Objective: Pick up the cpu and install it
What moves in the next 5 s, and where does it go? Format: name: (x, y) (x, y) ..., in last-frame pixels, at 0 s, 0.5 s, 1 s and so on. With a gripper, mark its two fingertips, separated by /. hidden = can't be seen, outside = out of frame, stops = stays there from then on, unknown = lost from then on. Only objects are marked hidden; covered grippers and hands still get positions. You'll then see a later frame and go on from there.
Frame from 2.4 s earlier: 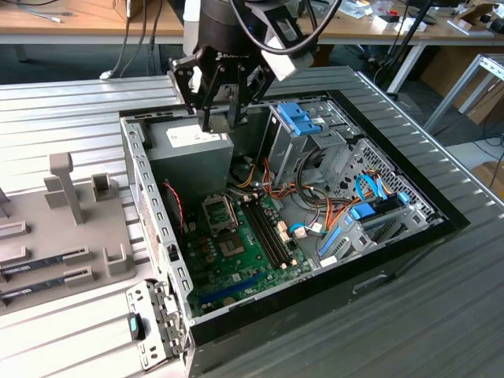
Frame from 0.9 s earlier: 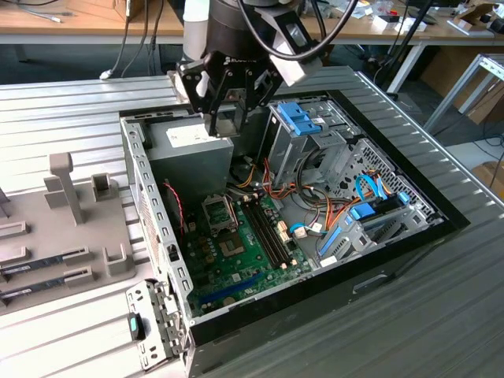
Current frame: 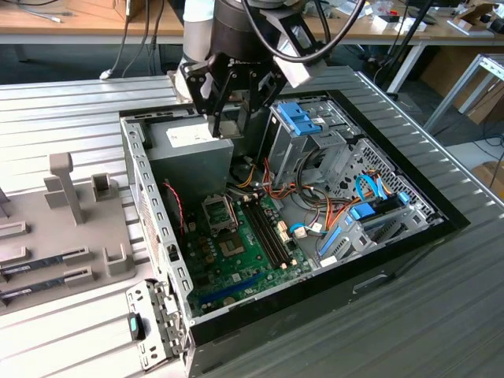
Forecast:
square silver CPU chip: (229, 128) (233, 129) (236, 131) (239, 132) (241, 132) (244, 133) (253, 134) (256, 136) (256, 139) (255, 141) (255, 143)
gripper: (240, 130)/(215, 132) (243, 131)/(218, 134) (246, 132)/(221, 135) (249, 133)/(224, 136) (251, 133)/(226, 136) (253, 134)/(229, 137) (255, 134)/(231, 137) (267, 135)/(243, 138) (266, 139)/(243, 142) (265, 141)/(242, 144) (264, 143)/(242, 146)

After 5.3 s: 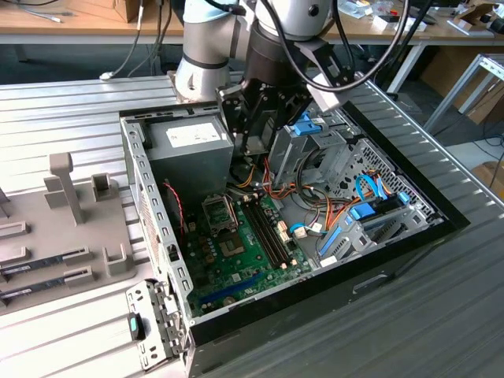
square silver CPU chip: (255, 145) (258, 151) (262, 159) (266, 168) (267, 173) (268, 177) (270, 182) (271, 188) (271, 192) (271, 196) (271, 201)
gripper: (264, 144)/(242, 147) (266, 150)/(244, 153) (270, 157)/(247, 161) (274, 166)/(251, 170) (276, 172)/(253, 176) (277, 176)/(254, 181) (278, 181)/(256, 185) (279, 186)/(257, 191) (280, 190)/(257, 195) (279, 194)/(256, 199) (278, 197)/(256, 202)

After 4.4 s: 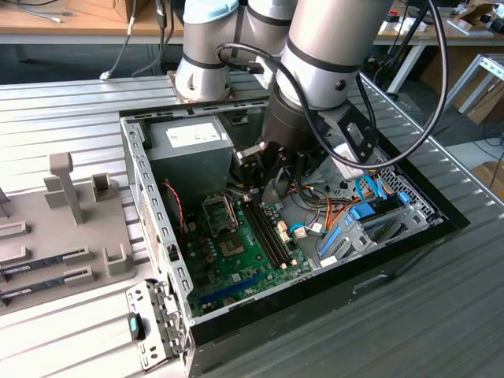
square silver CPU chip: (271, 195) (271, 200) (271, 204) (271, 207) (271, 211) (271, 214) (270, 216) (270, 218) stops
gripper: (279, 193)/(256, 198) (278, 197)/(256, 202) (279, 201)/(256, 206) (279, 205)/(257, 211) (279, 208)/(257, 213) (279, 211)/(257, 216) (278, 213)/(256, 218) (278, 214)/(256, 220) (277, 216)/(255, 222) stops

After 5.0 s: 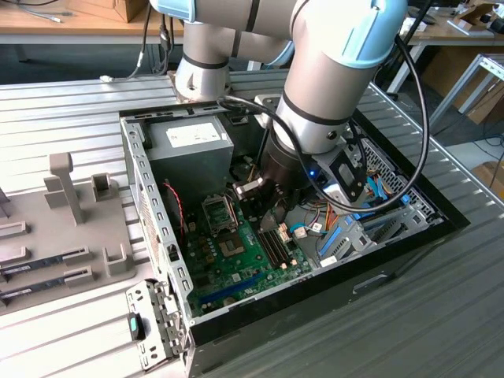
square silver CPU chip: (269, 222) (268, 222) (267, 222) (267, 223) (264, 224) (261, 225) (258, 226) (253, 227) (248, 229) (242, 233) (236, 238)
gripper: (277, 219)/(256, 224) (276, 218)/(255, 224) (276, 219)/(255, 224) (275, 220)/(254, 225) (273, 220)/(252, 226) (270, 222)/(248, 227) (268, 221)/(248, 229) (258, 222)/(238, 230) (255, 226)/(234, 233) (247, 232)/(226, 238) (245, 235)/(224, 241)

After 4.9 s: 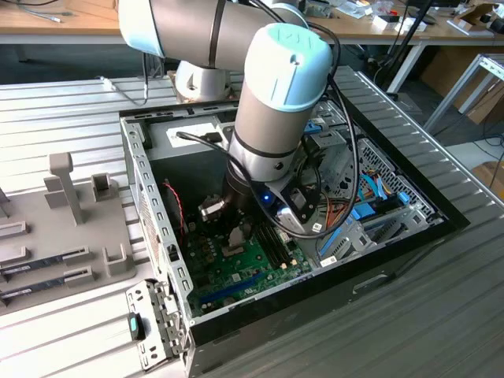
gripper: (246, 234)/(225, 240) (241, 238)/(221, 244) (242, 242)/(221, 248) stops

